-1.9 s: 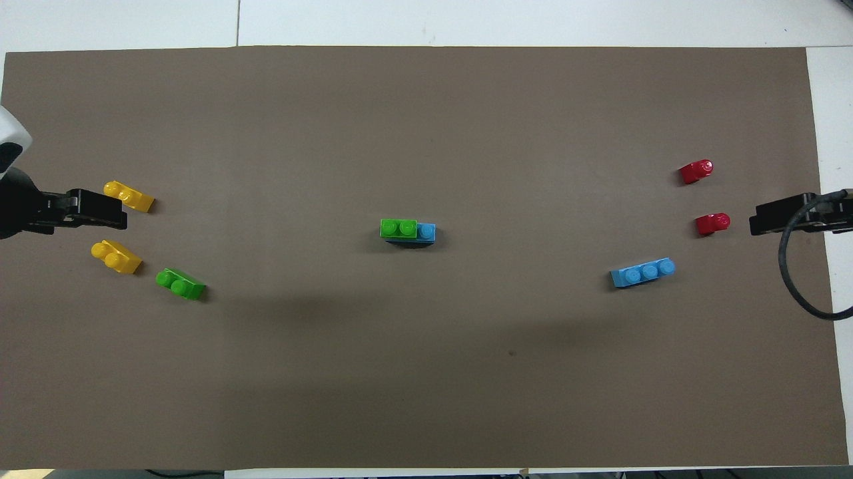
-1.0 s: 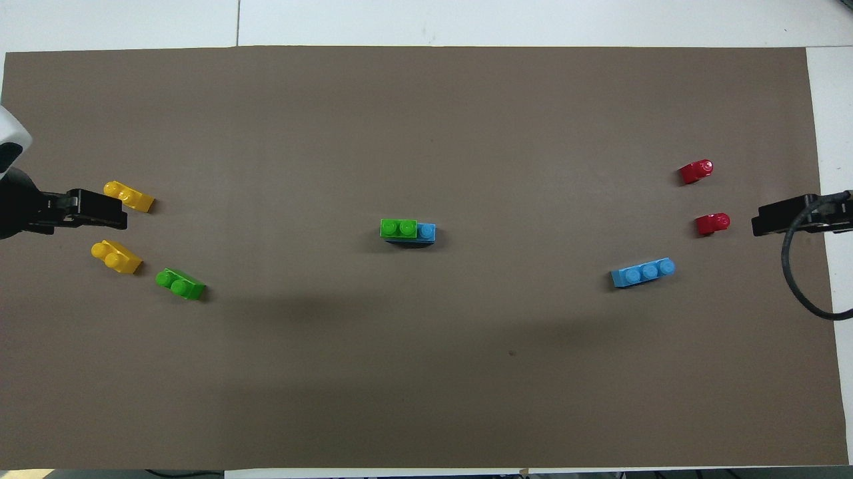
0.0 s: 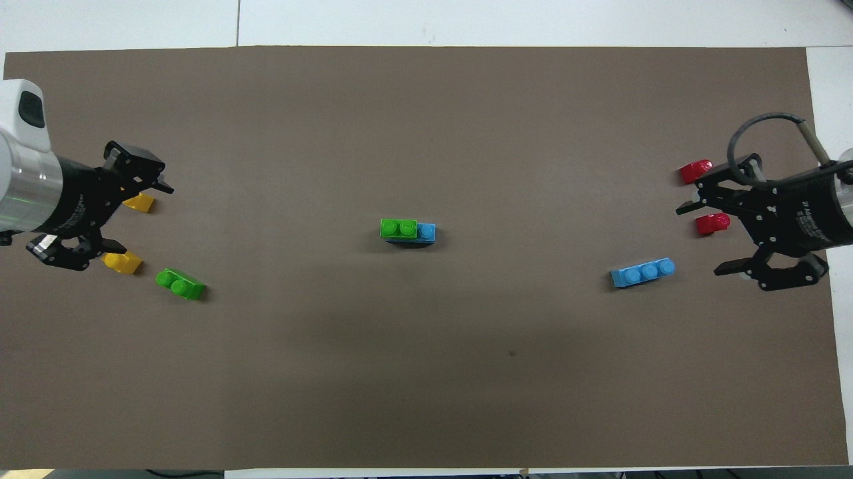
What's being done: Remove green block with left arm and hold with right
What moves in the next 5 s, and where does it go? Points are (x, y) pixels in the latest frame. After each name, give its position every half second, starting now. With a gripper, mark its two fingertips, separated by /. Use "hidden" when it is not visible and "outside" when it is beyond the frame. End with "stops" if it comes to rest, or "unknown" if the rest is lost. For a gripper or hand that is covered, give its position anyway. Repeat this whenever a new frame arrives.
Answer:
robot's left gripper: (165, 187)/(121, 243) (238, 185)/(221, 251) (315, 201)/(310, 262) (348, 201)/(349, 256) (371, 205)/(375, 256) (389, 212)/(394, 261) stops
robot's right gripper: (714, 266)/(679, 210) (615, 260)/(598, 204) (534, 232)/(531, 182) (484, 244)/(484, 197) (471, 252)/(471, 207) (461, 250)/(463, 207) (441, 251)/(444, 208) (430, 251)/(433, 209) (429, 250)/(433, 209) (426, 252)/(429, 211) (423, 248)/(425, 217)

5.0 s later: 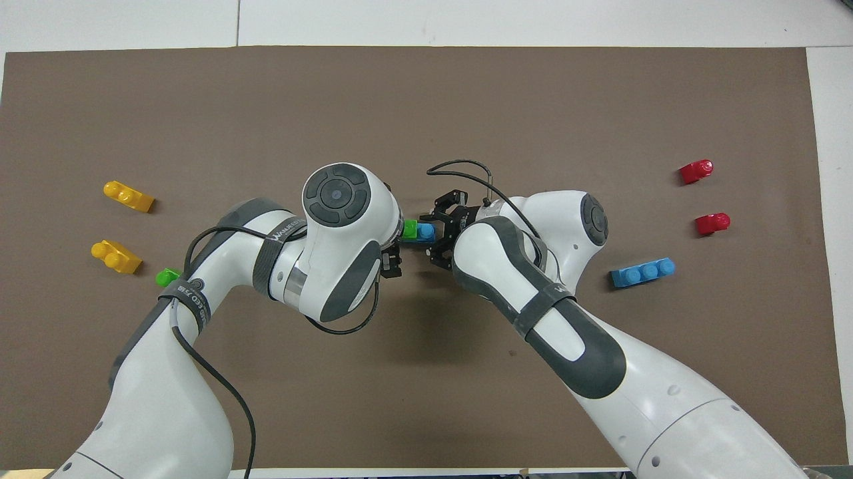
green block: (399, 229) (398, 228) (394, 227) (388, 228) (343, 231) (253, 222) (203, 227) (200, 221) (208, 220) stops
long blue block: (409, 233) (407, 230) (402, 230) (401, 230) (403, 225) (434, 205) (571, 177) (621, 187) (609, 201) (603, 206) (599, 208)
robot's left gripper: (388, 210)/(395, 257) (389, 210)/(395, 257) (389, 217)/(391, 236) (386, 218)/(387, 237) (341, 220)/(338, 241) (246, 210)/(235, 227) (189, 215)/(176, 230) (199, 206)/(188, 221) (210, 207)/(201, 222) (210, 206)/(201, 222) (218, 195)/(196, 228)
robot's right gripper: (423, 247)/(425, 218) (420, 239)/(422, 222) (415, 239)/(417, 222) (415, 239)/(416, 222) (416, 236)/(417, 220) (436, 211)/(436, 193) (586, 170)/(585, 149) (636, 194)/(632, 176) (618, 207)/(615, 191) (614, 213)/(611, 197) (616, 218)/(608, 181)

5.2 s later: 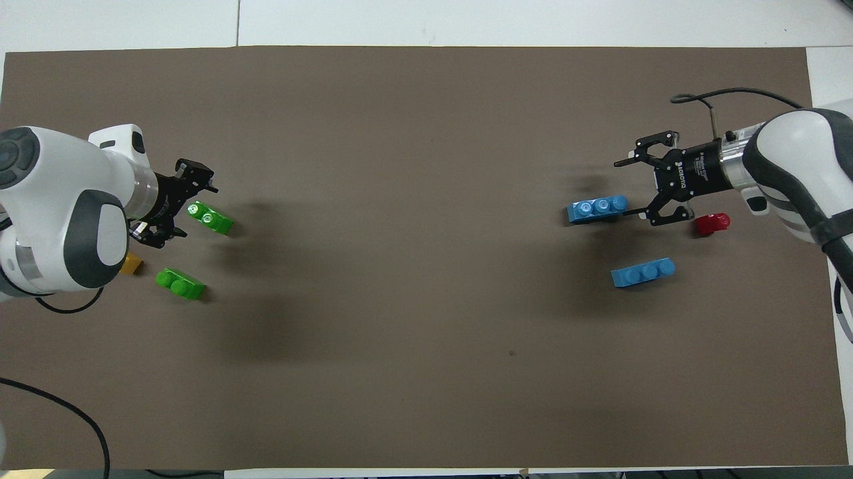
robot's left gripper: (210, 188)/(182, 229) (171, 182)/(125, 217) (133, 194)/(71, 211) (121, 214)/(54, 223) (115, 221)/(45, 228) stops
robot's right gripper: (625, 210)/(617, 166) (690, 191)/(670, 139) (772, 167)/(725, 128) (852, 190)/(780, 185) outside/(783, 220) outside/(782, 219) outside/(779, 219) outside/(786, 215) outside/(777, 222) outside/(780, 210) outside/(780, 208)

